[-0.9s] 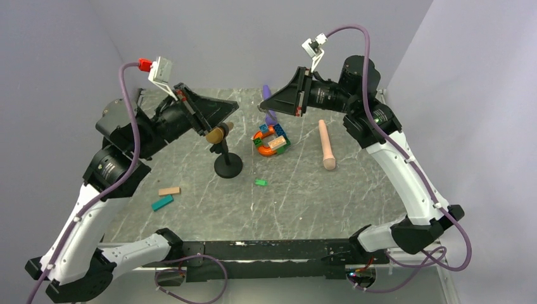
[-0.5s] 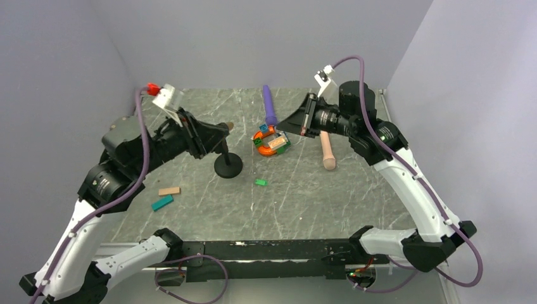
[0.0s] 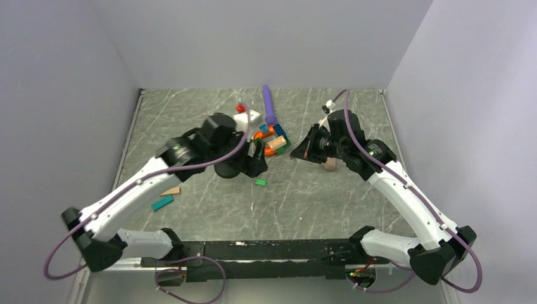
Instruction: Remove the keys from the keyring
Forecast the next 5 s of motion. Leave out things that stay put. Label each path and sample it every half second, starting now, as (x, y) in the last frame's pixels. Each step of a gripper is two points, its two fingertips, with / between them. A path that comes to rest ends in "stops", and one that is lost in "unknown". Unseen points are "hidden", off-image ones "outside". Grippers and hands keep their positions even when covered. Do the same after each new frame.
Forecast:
green key tag: (261, 182) hidden (263, 181) (263, 181) (263, 180) (263, 180) (259, 180) (230, 197) (232, 207) stops
small silver key with ring: hidden (311, 175) (308, 182) (307, 182) (308, 184) (309, 185) (310, 185) (309, 189) (302, 196) hidden (284, 202)
robot's left gripper: (247, 157)/(266, 168) (251, 179)/(267, 186) (246, 180)/(258, 184) (251, 175)/(263, 179) (254, 171)/(262, 174) (256, 175)/(258, 176) (254, 177)/(254, 177) (228, 196)/(228, 196) (228, 188)/(249, 195) (233, 149)/(258, 154) (175, 131)/(207, 135)
robot's right gripper: (292, 153)/(293, 154) (310, 168)/(310, 168) (306, 178)/(306, 178) (305, 176)/(305, 176) (306, 177)/(306, 177) (306, 179)/(306, 179) (306, 178)/(307, 178) (306, 184)/(306, 184) (298, 189)/(298, 189) (293, 193)/(294, 193) (288, 188)/(299, 190)

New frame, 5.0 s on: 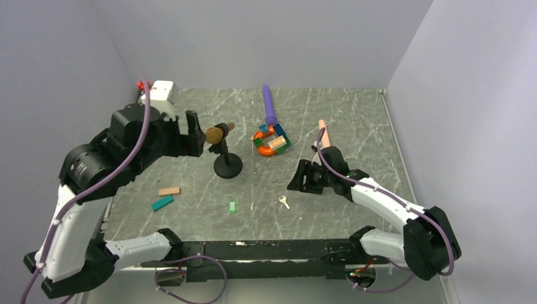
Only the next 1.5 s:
robot's left gripper: (173, 132)/(205, 136) (164, 147)/(196, 150) (191, 143)/(218, 150) (215, 142)/(238, 150)
robot's right gripper: (288, 187)/(300, 189) (297, 160)/(318, 160) (310, 144)/(331, 146) (324, 161)/(342, 163)

